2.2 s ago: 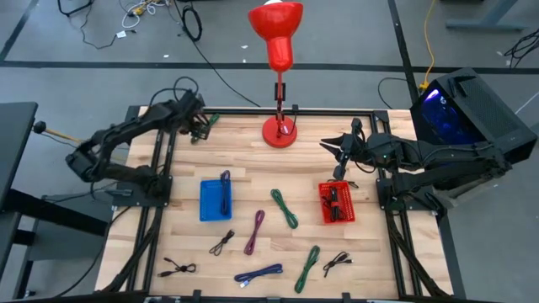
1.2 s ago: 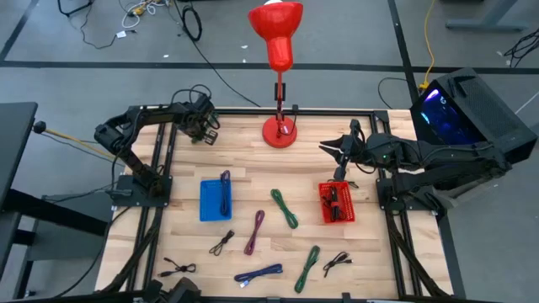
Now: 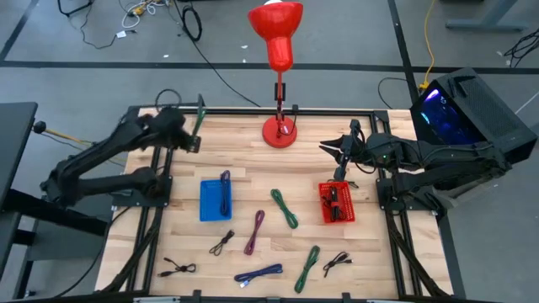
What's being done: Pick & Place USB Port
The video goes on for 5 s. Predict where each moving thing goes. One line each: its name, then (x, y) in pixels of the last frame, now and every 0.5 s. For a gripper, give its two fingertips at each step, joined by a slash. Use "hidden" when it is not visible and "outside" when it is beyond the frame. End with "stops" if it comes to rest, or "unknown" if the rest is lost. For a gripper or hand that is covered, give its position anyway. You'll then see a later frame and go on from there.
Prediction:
green coiled cable: (198, 124) (198, 137) (201, 151) (211, 172) (215, 183) (216, 187) (217, 189) (219, 192) stops
robot's left gripper: (192, 142)/(193, 142) (183, 153)/(184, 153) (197, 168)/(198, 169) (206, 191)/(207, 191) (214, 204)/(214, 204) (216, 203)/(217, 204) (215, 206)/(216, 207) (214, 207)/(217, 208) (213, 199)/(218, 200) (232, 209)/(235, 213) (241, 217)/(244, 220)
robot's right gripper: (319, 146)/(320, 143) (319, 145)/(320, 142) (319, 145)/(320, 142) (318, 145)/(320, 142) (319, 145)/(320, 142) (319, 145)/(320, 142) (319, 146)/(320, 143) (319, 146)/(320, 143) (318, 148)/(319, 145) (304, 164)/(304, 161) (299, 162)/(300, 159)

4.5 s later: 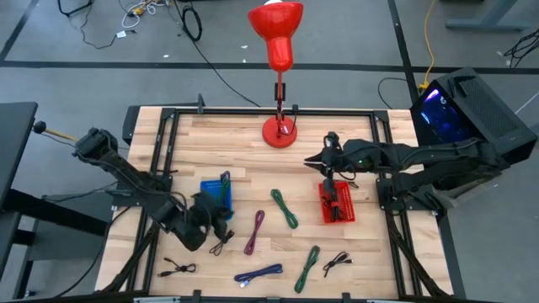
robot's left gripper: (232, 209)/(235, 213) (241, 217)/(244, 220) (244, 222)/(248, 225) (250, 231)/(254, 235) (251, 231)/(255, 235) (253, 232)/(256, 235) (252, 232)/(256, 235) (250, 231)/(253, 234) (249, 230)/(251, 233) (251, 227)/(254, 230) (249, 224)/(255, 229)

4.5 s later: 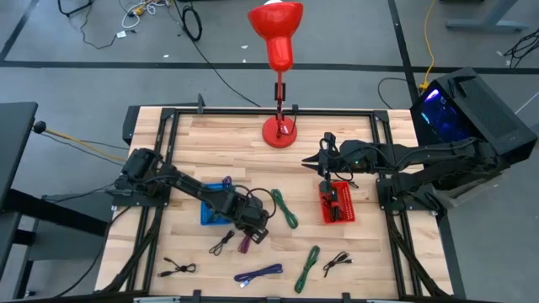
maroon coiled cable: (252, 231) (252, 231) (252, 231) (252, 226) (242, 207) (217, 180) (208, 178) (211, 190) (211, 197) stops
robot's left gripper: (251, 227)/(254, 230) (249, 224)/(255, 229) (254, 226)/(255, 227) (255, 222)/(256, 223) (247, 199)/(247, 199) (216, 175)/(217, 176) (208, 174)/(209, 174) (213, 187)/(213, 187) (213, 195)/(213, 195) (211, 193)/(214, 194) (208, 186)/(212, 187)

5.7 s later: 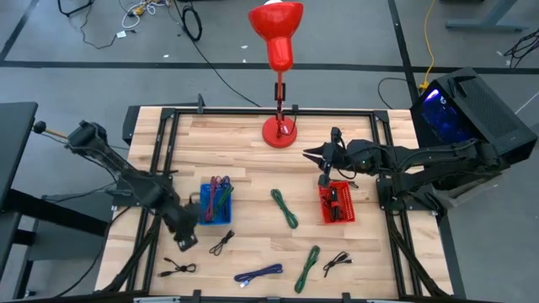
black USB cable: (178, 268) (178, 268) (178, 268) (178, 268) (172, 266) (171, 266) (171, 267) (171, 267) (176, 262) (181, 257) (206, 229)
robot's left gripper: (188, 238)/(190, 242) (185, 265)/(186, 268) (192, 262)/(193, 264) (190, 262)/(192, 266) (188, 263)/(190, 270) (185, 264)/(186, 272) (182, 267)/(183, 274) (185, 268)/(186, 275) (187, 268)/(187, 268) (206, 265)/(206, 265) (230, 228)/(230, 228)

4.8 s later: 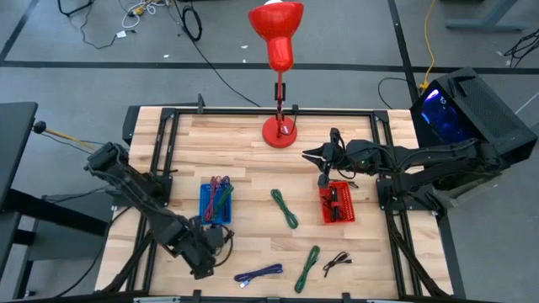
black USB cable: (184, 254) (237, 195) (273, 153) (283, 141) (295, 148) (305, 150) (313, 150) (320, 161) (326, 179) (332, 197) (333, 200)
robot's left gripper: (213, 251)/(213, 251) (243, 186)/(243, 186) (278, 145)/(278, 145) (289, 141)/(289, 141) (299, 148)/(299, 148) (303, 147)/(303, 148) (298, 139)/(299, 146) (271, 136)/(273, 144) (261, 138)/(262, 146) stops
robot's right gripper: (302, 156)/(303, 153) (298, 158)/(299, 154) (297, 159)/(297, 155) (296, 158)/(298, 145) (292, 157)/(294, 142) (290, 144)/(291, 142) (302, 140)/(302, 139) (320, 168)/(321, 167) (333, 192)/(334, 191) (335, 194)/(335, 194) (334, 198)/(336, 196)

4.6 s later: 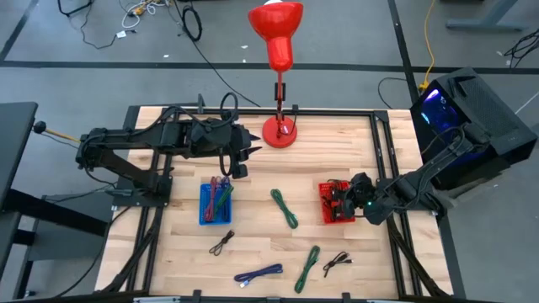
black USB cable: (343, 183) (343, 183) (343, 183) (343, 183) (343, 183) (343, 183) (343, 183) (343, 183) (343, 180) (344, 174) (343, 166)
robot's right gripper: (335, 194)/(336, 193) (334, 198)/(336, 196) (331, 198)/(335, 193) (330, 193)/(336, 186) (323, 184)/(328, 176) (344, 167)/(351, 160) (353, 178)/(360, 173) (348, 184)/(354, 179) (348, 187)/(354, 182) (349, 186)/(349, 186) (350, 173)/(350, 173)

